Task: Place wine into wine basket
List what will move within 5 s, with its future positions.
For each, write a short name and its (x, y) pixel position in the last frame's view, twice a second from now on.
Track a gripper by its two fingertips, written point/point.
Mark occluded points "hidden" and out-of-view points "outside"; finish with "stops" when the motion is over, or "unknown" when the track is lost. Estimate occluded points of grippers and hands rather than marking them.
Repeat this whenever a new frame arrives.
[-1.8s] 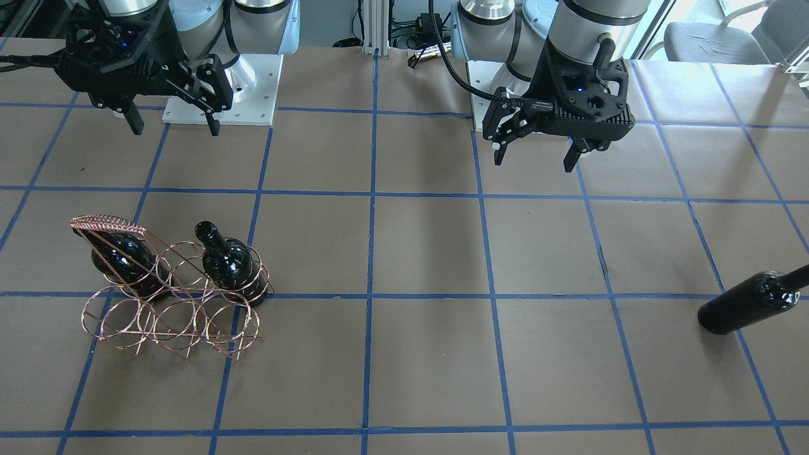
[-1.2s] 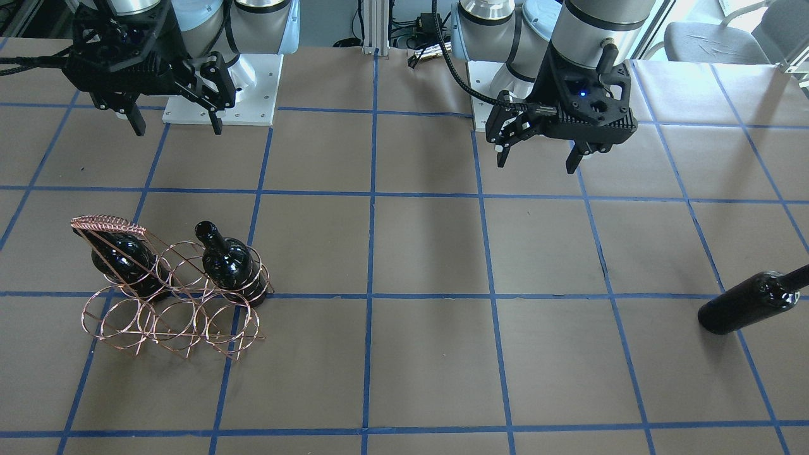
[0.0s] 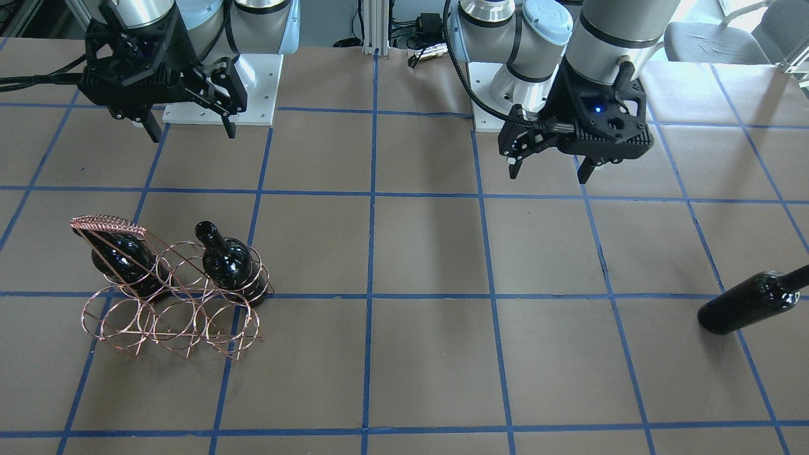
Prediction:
dark wine bottle: (755, 301) (755, 301) (755, 301) (755, 301) (755, 301) (755, 301) (755, 301) (755, 301) (690, 290) (612, 276) (536, 262)
robot's left gripper: (579, 179)/(517, 174) (695, 212)/(635, 210) outside/(757, 236) outside/(797, 257) outside/(803, 267) outside/(793, 275) outside/(788, 279) (808, 279)/(791, 281) (802, 277)/(785, 278) (713, 272)/(695, 275) (572, 232)/(554, 234)

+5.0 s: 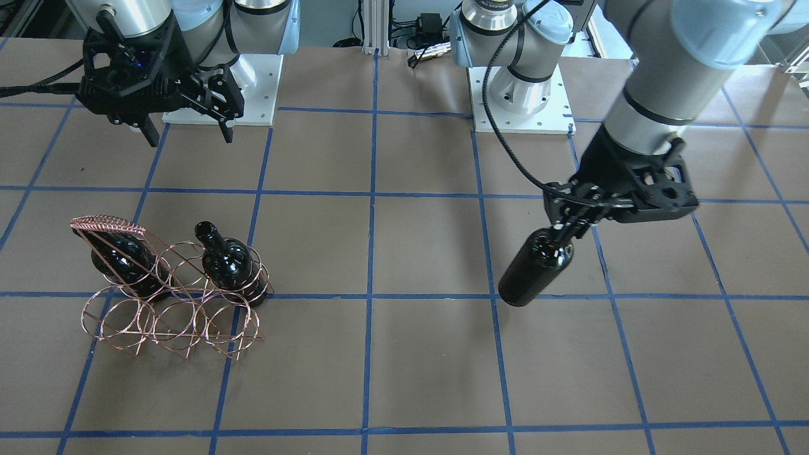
dark wine bottle: (537, 263) (513, 238) (488, 214) (476, 201) stops
robot's left gripper: (579, 235)/(560, 237) (510, 196)/(491, 196) (499, 182)/(482, 183) (496, 179)/(479, 179) (495, 180)/(478, 180) (515, 170)/(467, 171) (571, 157)/(512, 162) (691, 185)/(628, 193) (759, 192)/(699, 201) (783, 200)/(726, 208) (792, 206)/(735, 215)
robot's right gripper: (228, 141)/(160, 145) (225, 140)/(157, 144) (223, 141)/(154, 145) (224, 140)/(155, 144) (223, 139)/(154, 143) (225, 138)/(156, 141) (257, 132)/(190, 133) (341, 121)/(279, 119) (444, 117)/(386, 113) (494, 125)/(441, 121) (508, 143)/(456, 140)

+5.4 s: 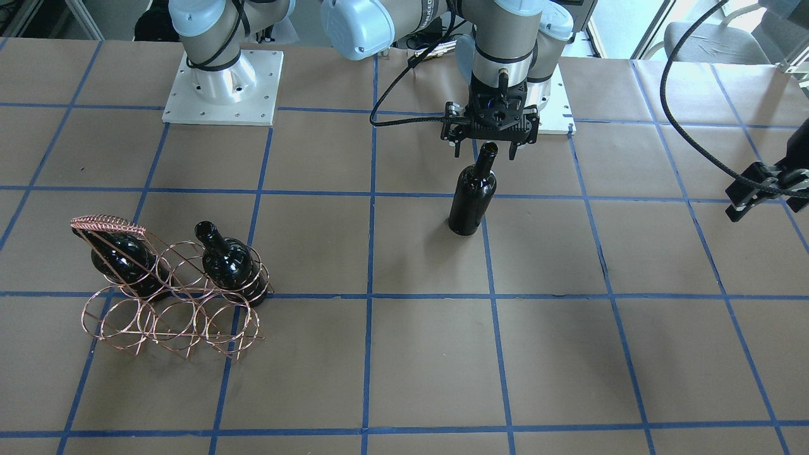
dark wine bottle: (473, 197) (473, 197) (473, 197) (470, 196) (451, 192) (323, 175) (195, 157) (148, 180) (144, 199) (149, 216) (154, 233)
robot's left gripper: (789, 207)/(733, 216) (787, 209)/(731, 218) (786, 210)/(730, 219) (785, 210)/(729, 219) (782, 211)/(726, 219) (757, 211)/(701, 221) (690, 199)/(631, 211) (649, 180)/(590, 190) (633, 178)/(574, 187) (628, 179)/(570, 189) (635, 177)/(576, 188)
robot's right gripper: (509, 156)/(459, 154) (505, 163)/(459, 161) (495, 165)/(469, 164) (490, 164)/(473, 163) (432, 146)/(412, 145) (309, 117)/(286, 114) (192, 114)/(167, 112) (125, 133)/(99, 132) (120, 169)/(94, 169) (123, 190)/(97, 190) (130, 199)/(105, 199)

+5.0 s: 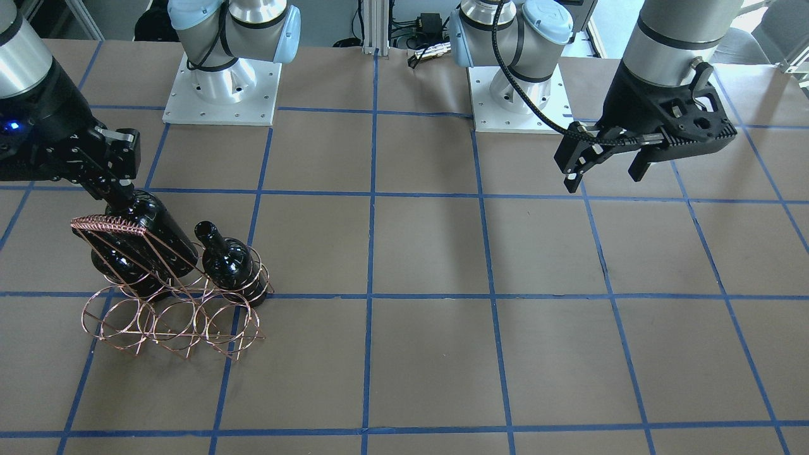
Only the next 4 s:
dark wine bottle: (154, 233) (158, 236) (162, 241) (167, 247) (172, 254) stops
robot's left gripper: (634, 177)/(575, 188) (645, 175)/(587, 187) (640, 180)/(582, 192) (627, 182)/(570, 193) (616, 165)/(558, 174) (591, 163)/(534, 168) (580, 159)/(524, 162) stops
robot's right gripper: (130, 198)/(105, 199) (133, 205)/(108, 206) (138, 208)/(113, 208) (150, 220)/(127, 221) (161, 236)/(140, 236) (167, 240)/(145, 240) (170, 240)/(137, 239) (188, 181)/(117, 181) (231, 145)/(160, 146)

